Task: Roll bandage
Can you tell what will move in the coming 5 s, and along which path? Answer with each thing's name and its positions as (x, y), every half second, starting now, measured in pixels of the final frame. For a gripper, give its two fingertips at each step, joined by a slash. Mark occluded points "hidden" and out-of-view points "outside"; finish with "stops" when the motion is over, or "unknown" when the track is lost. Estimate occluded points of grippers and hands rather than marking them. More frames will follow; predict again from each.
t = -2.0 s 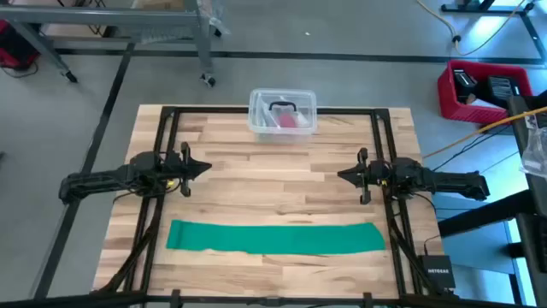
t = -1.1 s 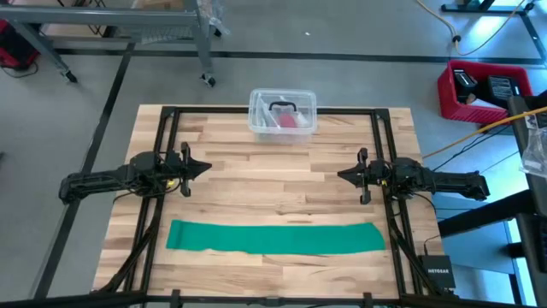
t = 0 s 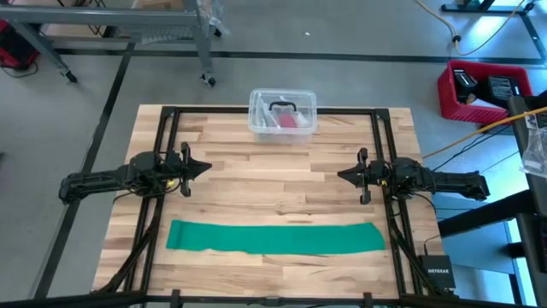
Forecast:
robot's left gripper: (213, 167)/(213, 167) (213, 167)/(213, 167) (213, 167)/(213, 167) (212, 165)/(212, 165) (211, 157)/(211, 157) (216, 177)/(216, 177) (187, 221)/(188, 221) (175, 238)/(175, 238) (166, 237)/(175, 240) (173, 238)/(181, 241) (175, 237)/(179, 239)
robot's right gripper: (337, 175)/(337, 173) (337, 175)/(337, 173) (337, 175)/(337, 173) (338, 172)/(338, 171) (340, 158)/(341, 157) stops

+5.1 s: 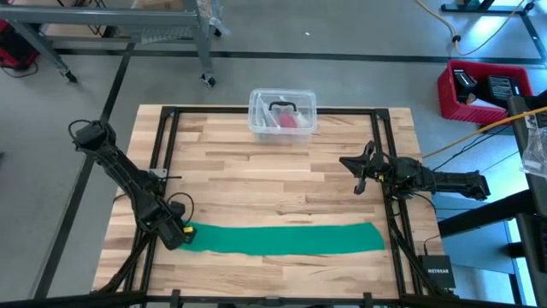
green bandage strip: (277, 240) (279, 237) (289, 228) (297, 222) (304, 218) (309, 215) stops
robot's left gripper: (175, 236)/(178, 238) (196, 215)/(199, 217) (220, 179)/(222, 182) (243, 139)/(244, 142) (249, 146)/(249, 150) (256, 153)/(256, 157) stops
robot's right gripper: (339, 160)/(340, 159) (341, 161)/(341, 159) (335, 168)/(335, 166) (328, 146)/(328, 145) (306, 138)/(306, 137) (284, 152)/(284, 147) (268, 160)/(268, 153) stops

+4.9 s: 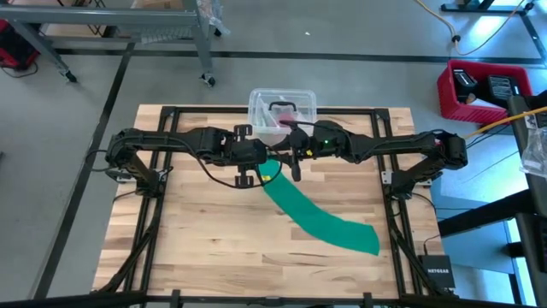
green bandage strip: (309, 214) (309, 214) (309, 214) (310, 210) (312, 209) (310, 211) (310, 211) (308, 211) (307, 210) (304, 207) (302, 199)
robot's left gripper: (256, 153)/(256, 157) (256, 153)/(256, 157) (255, 153)/(255, 156) (250, 138)/(252, 148) (253, 136)/(256, 144) (262, 147)/(264, 155) (264, 147)/(266, 155) (265, 145)/(266, 153) (267, 150)/(268, 156) (259, 145)/(259, 146) (252, 134)/(252, 134)
robot's right gripper: (268, 156)/(268, 150) (265, 156)/(265, 149) (265, 154)/(265, 153) (284, 143)/(284, 143) (302, 139)/(302, 138) (297, 149)/(297, 149) (296, 149)/(296, 148) (293, 149)/(293, 148) (288, 150)/(288, 149) (299, 148)/(298, 138) (307, 157)/(307, 146)

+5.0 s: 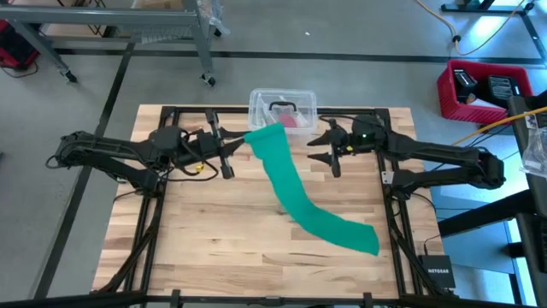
green bandage strip: (302, 199) (300, 196) (301, 189) (302, 185) (301, 180) (301, 175) (300, 169) (299, 173) (297, 171) (295, 169) (290, 158)
robot's left gripper: (252, 134)/(252, 134) (250, 129)/(250, 130) (246, 123)/(246, 124) (245, 122)/(246, 123) (245, 121)/(246, 123) (239, 104)/(240, 105) (237, 98)/(237, 99) (249, 111)/(249, 111) (268, 146)/(268, 147) (275, 174)/(275, 174) (275, 187)/(275, 187)
robot's right gripper: (307, 157)/(307, 146) (297, 164)/(295, 154) (298, 167)/(295, 158) (290, 176)/(288, 166) (290, 177)/(288, 170) (294, 186)/(293, 185) (309, 197)/(309, 197) (307, 206)/(307, 206) (298, 190)/(298, 190) (293, 133)/(293, 133) (301, 73)/(301, 73)

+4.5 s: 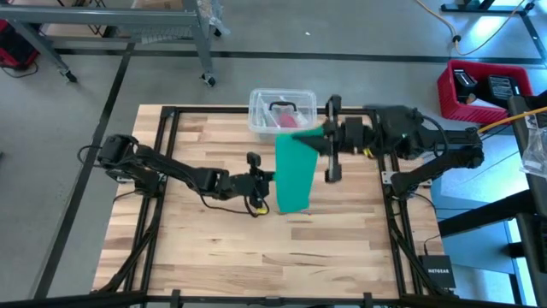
green bandage strip: (295, 169) (290, 158) (285, 147) (281, 150) (278, 163) (277, 182) (276, 202) (277, 192) (279, 182) stops
robot's left gripper: (275, 174)/(275, 174) (275, 187)/(275, 187) (277, 197)/(277, 198) (278, 213)/(278, 213) (273, 219)/(273, 219) (272, 222)/(273, 223) (273, 220)/(273, 220) (273, 190)/(273, 191) (272, 180)/(272, 181) stops
robot's right gripper: (293, 133)/(293, 133) (301, 73)/(301, 73) (284, 66)/(284, 66) (262, 106)/(265, 101) (273, 137)/(276, 124) (275, 142)/(278, 129) (292, 146)/(294, 132) (321, 172)/(321, 154) (307, 187)/(305, 172) (301, 189)/(299, 181) (302, 190)/(302, 190)

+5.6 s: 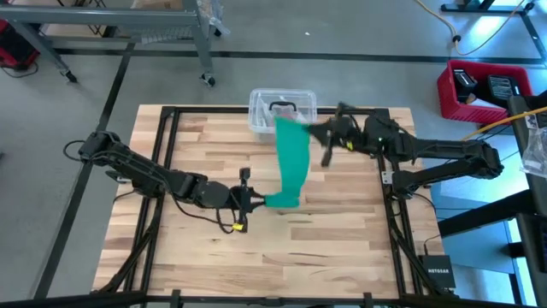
green bandage strip: (291, 164) (299, 184) (297, 163) (295, 166) (292, 164) (291, 160) stops
robot's left gripper: (271, 201)/(271, 201) (260, 185)/(260, 186) (261, 161)/(261, 162) (261, 163)/(261, 164) (260, 145)/(260, 146) (260, 147)/(260, 148) (262, 158)/(262, 159) (260, 176)/(260, 176) (262, 172)/(262, 173) (261, 182)/(261, 183) (256, 154)/(256, 154)
robot's right gripper: (303, 124)/(304, 123) (316, 150)/(321, 137) (319, 150)/(324, 133) (330, 173)/(333, 158) (309, 157)/(310, 140) (281, 157)/(280, 140) (279, 140)/(279, 139) (287, 128)/(287, 128) (294, 124)/(294, 124) (277, 130)/(277, 129) (280, 141)/(280, 135)

